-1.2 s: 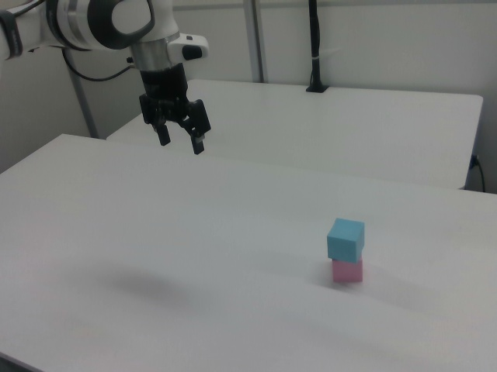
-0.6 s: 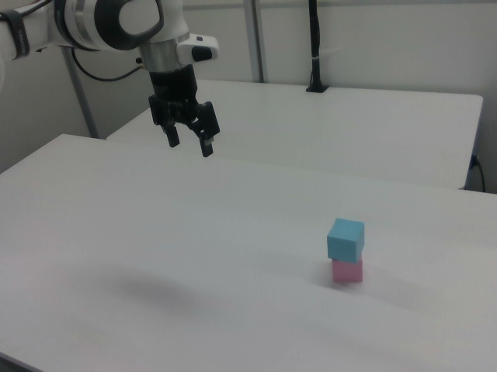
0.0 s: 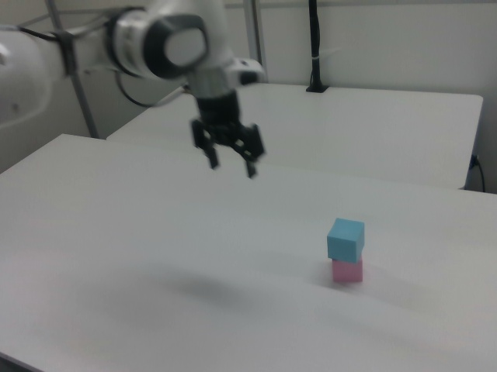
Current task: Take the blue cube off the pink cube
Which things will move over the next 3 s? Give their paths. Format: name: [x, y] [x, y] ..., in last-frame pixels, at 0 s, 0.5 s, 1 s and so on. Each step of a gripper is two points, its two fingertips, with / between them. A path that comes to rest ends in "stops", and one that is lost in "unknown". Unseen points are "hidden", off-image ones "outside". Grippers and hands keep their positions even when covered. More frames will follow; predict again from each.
blue cube: [346, 239] [346, 239] [345, 239] [321, 231] [298, 223] [274, 215] [269, 229]
gripper: [251, 176]/[217, 168] [339, 230]/[299, 223] [365, 239]/[325, 233] [366, 244]/[329, 239] [340, 211]/[316, 207] [285, 218]/[265, 214] [284, 221]/[253, 216]

